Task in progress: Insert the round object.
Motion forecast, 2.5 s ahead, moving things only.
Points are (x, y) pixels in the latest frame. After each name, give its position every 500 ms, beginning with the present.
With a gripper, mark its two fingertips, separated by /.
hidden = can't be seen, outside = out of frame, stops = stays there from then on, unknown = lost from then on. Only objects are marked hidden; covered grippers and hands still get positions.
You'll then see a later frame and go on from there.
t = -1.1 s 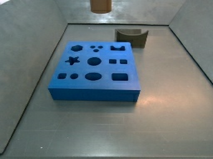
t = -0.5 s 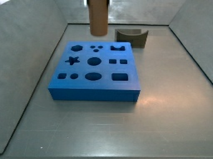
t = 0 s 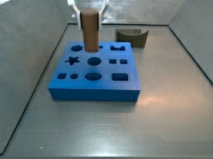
brown cylinder: (91, 31) (91, 44) (92, 47) (94, 49) (94, 53) (94, 56)
gripper: (98, 28)/(83, 28) (97, 44)/(83, 44) (98, 45)/(84, 44) (100, 45)/(87, 45) (100, 51)/(87, 52) (100, 56)/(88, 56)

